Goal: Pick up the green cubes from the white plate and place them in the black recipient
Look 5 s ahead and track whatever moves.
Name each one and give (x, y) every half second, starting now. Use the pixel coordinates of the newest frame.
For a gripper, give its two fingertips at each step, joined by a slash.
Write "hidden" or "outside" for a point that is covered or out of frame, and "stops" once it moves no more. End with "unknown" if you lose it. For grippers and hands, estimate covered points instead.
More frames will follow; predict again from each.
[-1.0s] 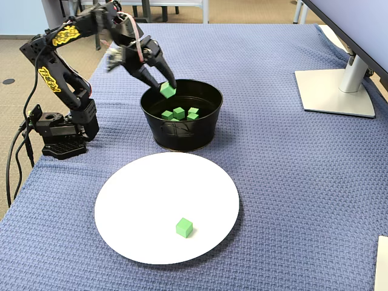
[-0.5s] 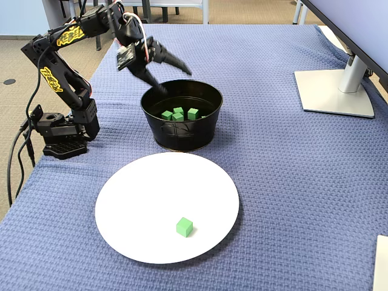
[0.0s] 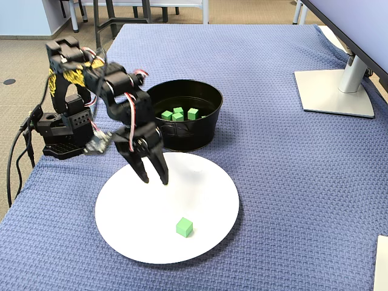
green cube: (184, 227) (184, 227) (184, 227) (184, 227) (185, 228) (185, 228) (183, 228) (182, 230) (182, 230) (179, 179) (175, 116)
gripper: (150, 184)/(159, 184) (157, 219)/(175, 209) (168, 230)/(184, 220) (181, 230)/(195, 220) (187, 228)/(199, 218) (188, 230)/(203, 217) (181, 235)/(197, 222) (181, 235)/(197, 222) (182, 238)/(195, 227) (181, 232)/(183, 231) (173, 125)/(175, 123)

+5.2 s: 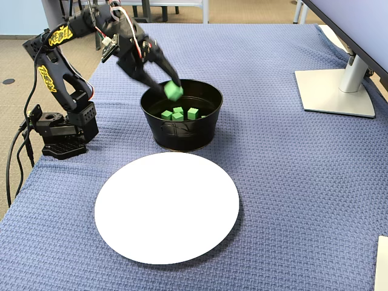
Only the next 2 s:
gripper: (172, 91)/(174, 89) (179, 93)/(183, 91) (147, 94)/(150, 92) (125, 115)/(125, 115) (127, 137)/(127, 137)

